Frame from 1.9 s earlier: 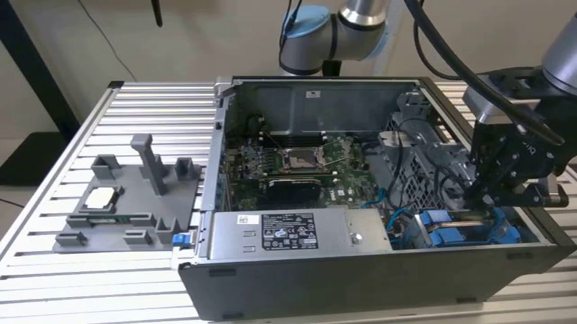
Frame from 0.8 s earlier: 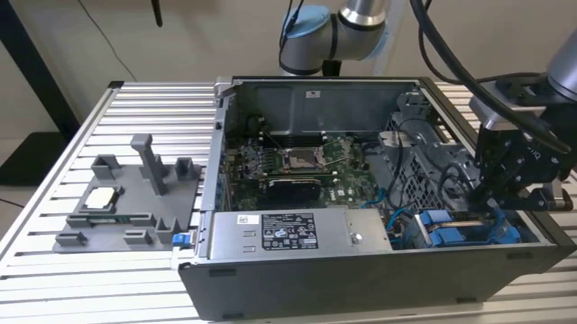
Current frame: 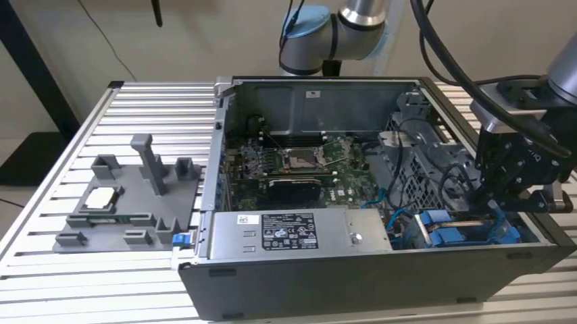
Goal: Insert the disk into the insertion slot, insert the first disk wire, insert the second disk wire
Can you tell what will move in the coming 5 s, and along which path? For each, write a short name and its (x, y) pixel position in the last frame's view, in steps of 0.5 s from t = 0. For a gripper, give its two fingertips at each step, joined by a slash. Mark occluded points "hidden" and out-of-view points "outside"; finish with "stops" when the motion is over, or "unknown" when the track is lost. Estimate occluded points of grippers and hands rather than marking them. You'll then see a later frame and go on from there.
gripper: (478, 204)/(481, 210) (477, 205)/(481, 211) (477, 206)/(480, 212) (476, 205)/(480, 211) (474, 205)/(480, 215) (476, 199)/(485, 214) (482, 191)/(491, 206) (488, 183)/(498, 198) stops

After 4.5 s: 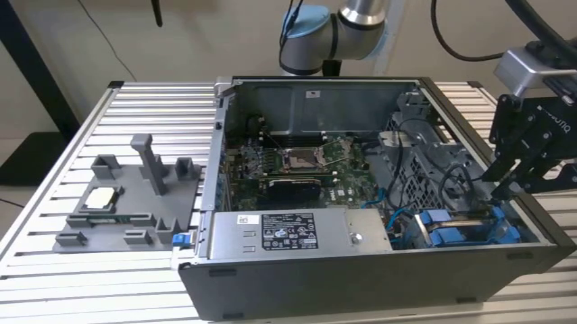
gripper: (490, 180)/(500, 195) (490, 180)/(501, 195) (492, 179)/(502, 194) (497, 178)/(507, 193) (503, 178)/(513, 193) (509, 180)/(519, 195) (509, 182)/(520, 197) (511, 190)/(521, 205) (505, 181)/(514, 197) (501, 174)/(509, 189) (500, 174)/(507, 190)

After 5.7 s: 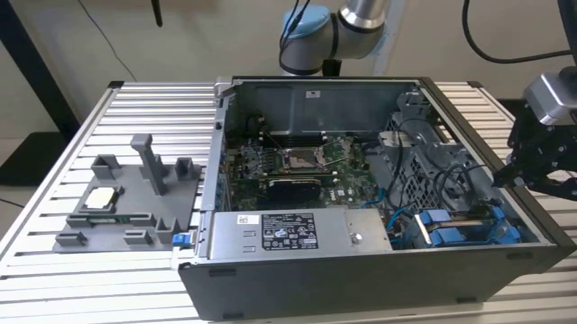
thin black disk cable: (463, 176) (463, 174) (462, 173) (460, 171) (458, 170) (456, 169) (454, 168) (452, 167) (449, 167) (446, 171) (444, 172)
gripper: (502, 179)/(504, 184) (502, 178)/(504, 183) (502, 175)/(504, 179) (501, 171)/(503, 175) (500, 167)/(502, 171) (497, 165)/(499, 169) (496, 165)/(498, 169) (490, 165)/(492, 170) (481, 167)/(482, 172) (474, 172)/(476, 177) (475, 180)/(477, 185)

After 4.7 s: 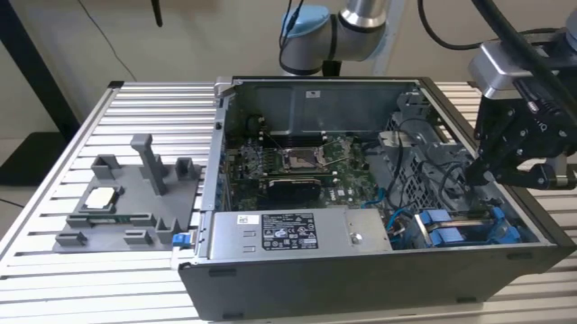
thin black disk cable: (444, 172) (445, 173) (445, 176) (445, 176) (445, 177) (445, 177) (444, 178) (443, 179) (443, 180) stops
gripper: (473, 175)/(475, 180) (476, 183)/(479, 188) (477, 185)/(479, 189) (477, 186)/(479, 190) (476, 187)/(478, 192) (475, 189)/(477, 193) (475, 189)/(477, 194) (474, 190)/(477, 195) (474, 192)/(476, 196) (472, 196)/(474, 200) (469, 200)/(471, 204)

